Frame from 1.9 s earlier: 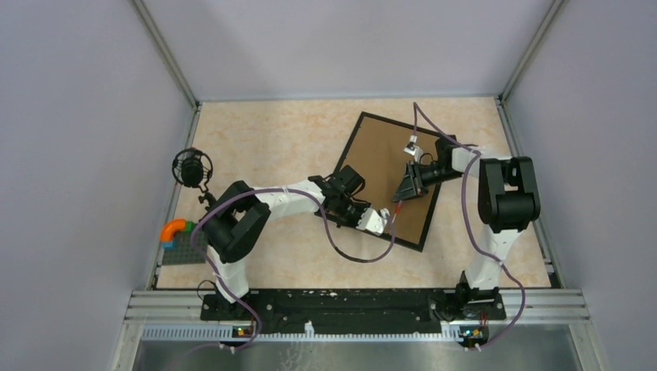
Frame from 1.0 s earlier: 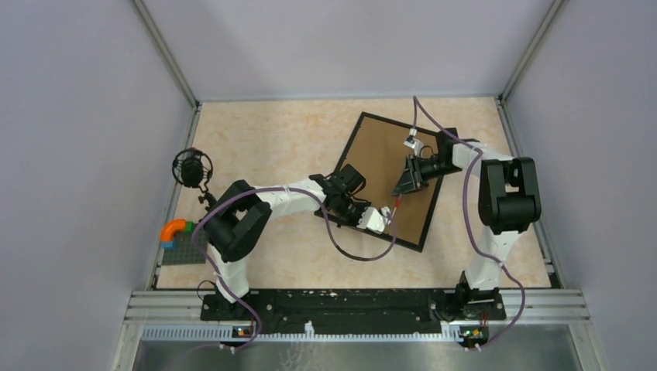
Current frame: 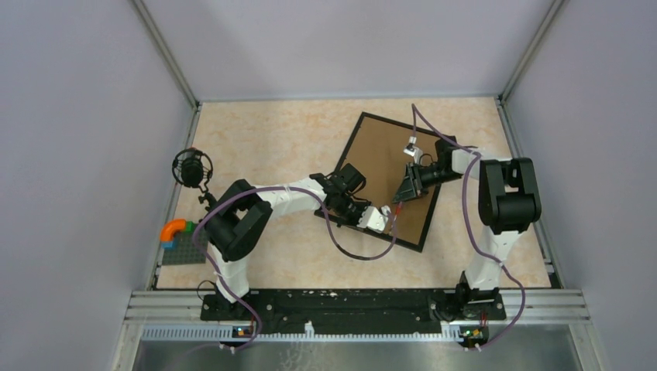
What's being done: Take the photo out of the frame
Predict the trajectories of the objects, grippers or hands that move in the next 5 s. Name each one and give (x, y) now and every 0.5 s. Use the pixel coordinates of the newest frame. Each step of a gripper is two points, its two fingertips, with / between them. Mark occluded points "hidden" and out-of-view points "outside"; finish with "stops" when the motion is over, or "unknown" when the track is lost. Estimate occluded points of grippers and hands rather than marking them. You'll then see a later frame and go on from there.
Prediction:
robot's left gripper: (362, 229)/(362, 229) (362, 229)/(362, 229) (362, 229)/(362, 230) (363, 228)/(362, 235) (366, 234)/(362, 245) (369, 237)/(365, 249) (372, 238)/(367, 252) (382, 240)/(380, 248) (387, 238)/(387, 240) (387, 233)/(387, 235) (386, 222)/(386, 224)

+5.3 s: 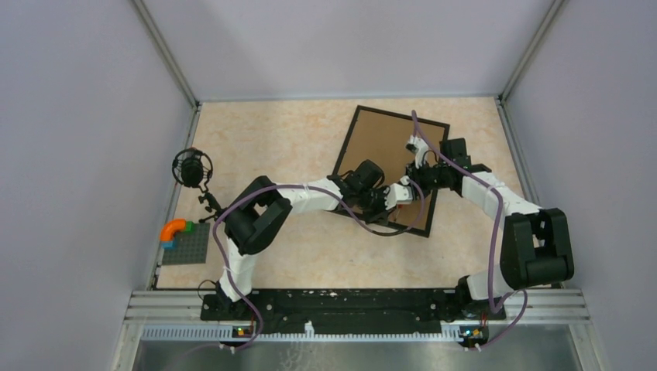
robot's left gripper: (386, 219)/(386, 221) (386, 211)/(386, 211) (369, 200)/(370, 211) (351, 214)/(348, 227) (361, 215)/(359, 221) (356, 209)/(355, 211) stops

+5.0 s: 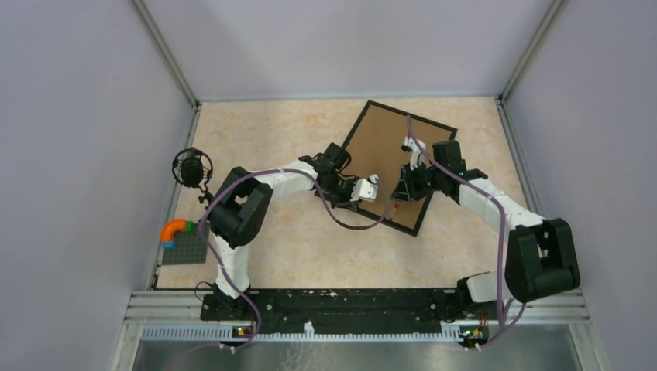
red-handled screwdriver: (396, 206) (394, 202) (391, 200) (386, 200) (382, 202) (379, 202) (378, 202) (373, 205) stops
robot's left gripper: (356, 207)/(355, 209) (358, 202)/(357, 204) (344, 204)/(343, 207) (333, 193)/(335, 204) (304, 177)/(317, 185) (311, 169)/(318, 174) (316, 170)/(319, 172) (318, 169)/(320, 170) (318, 169)/(320, 170) (316, 174)/(323, 183) (347, 216)/(343, 228)
robot's right gripper: (392, 196)/(394, 194) (391, 201)/(394, 200) (390, 184)/(393, 183) (387, 186)/(389, 186) (381, 189)/(383, 189) (378, 190)/(381, 189) (376, 189)/(378, 189) (367, 194)/(369, 192) (360, 200)/(362, 198) (365, 197)/(367, 195) (363, 196)/(366, 194)

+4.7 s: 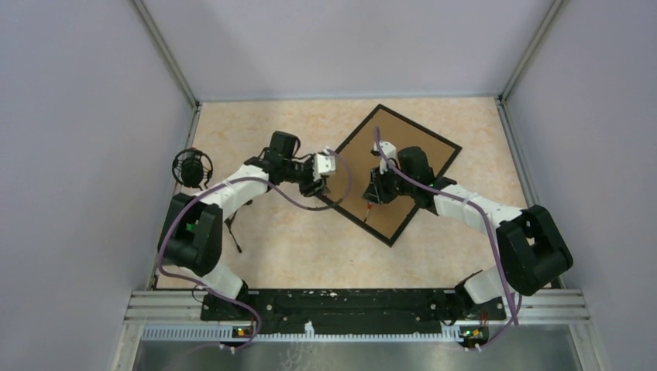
black picture frame with brown backing: (384, 171) (384, 171) (389, 171) (395, 172) (397, 176) (399, 180) (402, 177) (408, 170) (415, 163) (418, 160) (413, 165)
red-handled screwdriver: (369, 207) (369, 207) (374, 205) (378, 202) (376, 207) (375, 212) (380, 209) (391, 204) (402, 199) (408, 195) (409, 192)
robot's left gripper: (331, 180)/(332, 194) (347, 219)/(343, 227) (351, 217)/(351, 217) (352, 215)/(352, 215) (351, 222)/(348, 231) (359, 227)/(353, 237) (369, 225)/(368, 229) (382, 204)/(381, 208) (378, 195)/(373, 210) (382, 195)/(380, 201) (384, 211)/(384, 213)
robot's right gripper: (364, 195)/(366, 194) (363, 196)/(365, 194) (368, 197)/(371, 196) (370, 197)/(373, 196) (368, 202)/(371, 201) (371, 201)/(374, 200) (376, 195)/(379, 194) (396, 178)/(399, 178) (403, 182)/(406, 183) (411, 186)/(414, 187) (413, 184)/(416, 185)

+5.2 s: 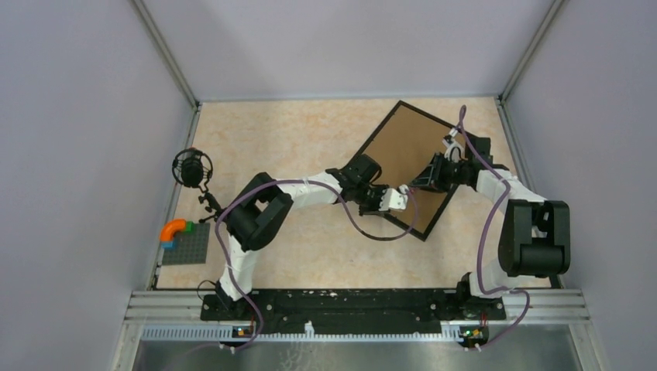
red-handled screwdriver: (410, 191) (404, 196) (401, 200) (400, 206) (402, 214) (402, 211) (402, 209) (401, 210) (399, 209) (398, 202) (397, 202)
robot's left gripper: (384, 213)/(384, 217) (384, 201)/(388, 220) (398, 212)/(398, 212) (396, 216)/(396, 216) (374, 211)/(369, 227) (371, 216)/(367, 223) (371, 217)/(369, 220) (371, 218)/(369, 220) (371, 218)/(370, 220) (376, 217)/(375, 219) (381, 216)/(380, 218)
robot's right gripper: (412, 184)/(414, 185) (406, 185)/(409, 186) (400, 195)/(403, 197) (402, 203)/(403, 203) (405, 209)/(406, 209) (406, 201)/(407, 201) (406, 204)/(408, 204) (404, 205)/(406, 205) (400, 203)/(402, 203) (395, 203)/(397, 202) (399, 198)/(401, 197)

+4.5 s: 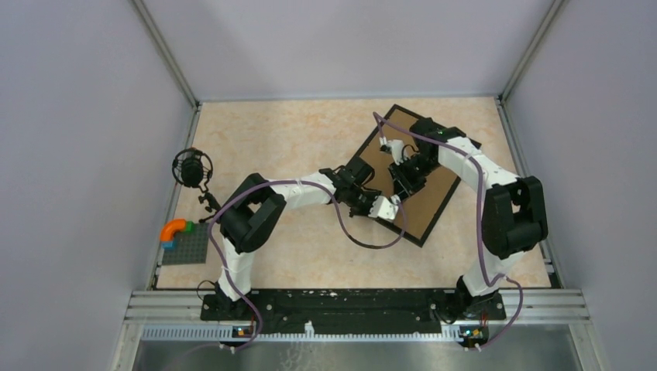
black picture frame with brown backing: (409, 173) (410, 178) (410, 184) (407, 190) stops
red-handled screwdriver: (398, 202) (397, 202) (395, 202) (384, 204) (374, 205) (368, 207) (365, 206) stops
robot's left gripper: (376, 217)/(375, 219) (382, 217)/(381, 219) (390, 233)/(388, 237) (360, 214)/(355, 227) (343, 222)/(342, 224) stops
robot's right gripper: (395, 204)/(397, 202) (399, 198)/(401, 197) (395, 195)/(396, 194) (384, 198)/(385, 197) (370, 197)/(372, 196) (366, 201)/(368, 200) (364, 199)/(365, 199) (362, 198)/(364, 198) stops

